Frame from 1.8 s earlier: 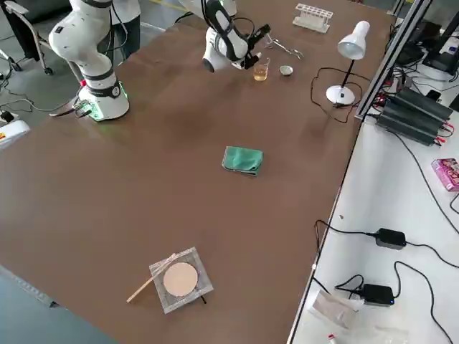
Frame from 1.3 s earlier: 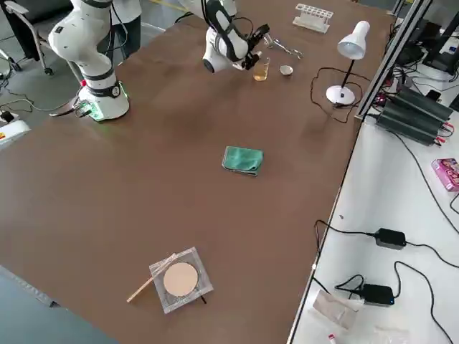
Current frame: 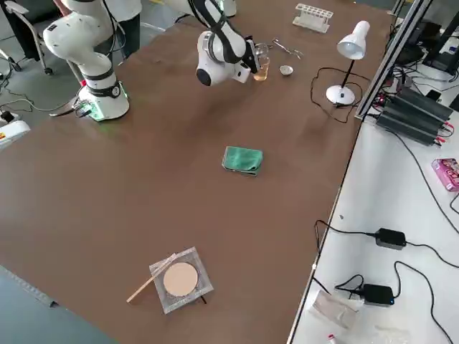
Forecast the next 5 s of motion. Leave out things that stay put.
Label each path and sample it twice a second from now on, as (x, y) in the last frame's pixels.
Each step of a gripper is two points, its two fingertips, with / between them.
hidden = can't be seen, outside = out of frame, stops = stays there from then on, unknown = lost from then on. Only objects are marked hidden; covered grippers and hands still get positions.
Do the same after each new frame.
empty clear glass beaker: (260, 54) (239, 73) (218, 93) (200, 110) (195, 118) (189, 125) (191, 128) (192, 131) stops
robot's right gripper: (260, 54)/(258, 46) (244, 71)/(240, 64) (224, 92)/(218, 84) (202, 111)/(196, 105) (197, 125)/(190, 119) (198, 127)/(190, 122) (198, 131)/(190, 127) (200, 133)/(193, 129) (202, 132)/(195, 128) stops

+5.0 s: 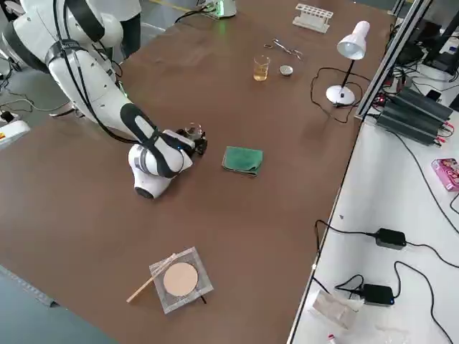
robot's right gripper: (204, 134)/(194, 129) (205, 136)/(194, 131) (206, 137)/(193, 131) (207, 138)/(193, 131) (208, 140)/(190, 132) (209, 139)/(190, 131) (210, 138)/(191, 130) (210, 136)/(190, 128) (209, 134)/(190, 126) (208, 132)/(188, 123) (208, 125)/(187, 113)

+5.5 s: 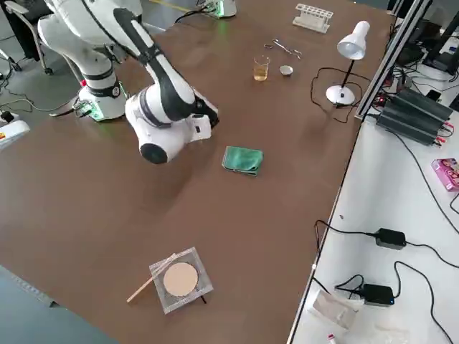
robot's right gripper: (215, 112)/(195, 95) (236, 96)/(221, 74) (254, 87)/(243, 62) (255, 82)/(254, 55) (254, 72)/(258, 48) (251, 61)/(258, 39) (245, 47)/(254, 26) (238, 41)/(250, 22) (228, 43)/(242, 25) (232, 69)/(245, 52) (233, 67)/(244, 50)

